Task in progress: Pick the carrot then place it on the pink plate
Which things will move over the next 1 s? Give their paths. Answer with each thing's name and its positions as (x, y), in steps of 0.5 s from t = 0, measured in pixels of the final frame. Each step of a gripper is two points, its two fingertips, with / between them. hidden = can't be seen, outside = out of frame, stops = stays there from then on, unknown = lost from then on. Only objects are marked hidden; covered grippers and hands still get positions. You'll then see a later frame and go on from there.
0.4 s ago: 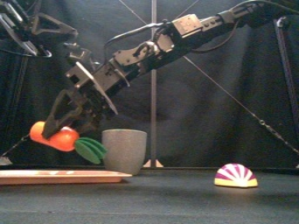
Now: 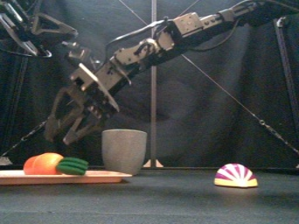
orange toy carrot with green leaves: (55, 165) (29, 163) (31, 164)
right gripper: (48, 140)/(66, 143) (107, 54)/(114, 68) (182, 19)/(179, 38)

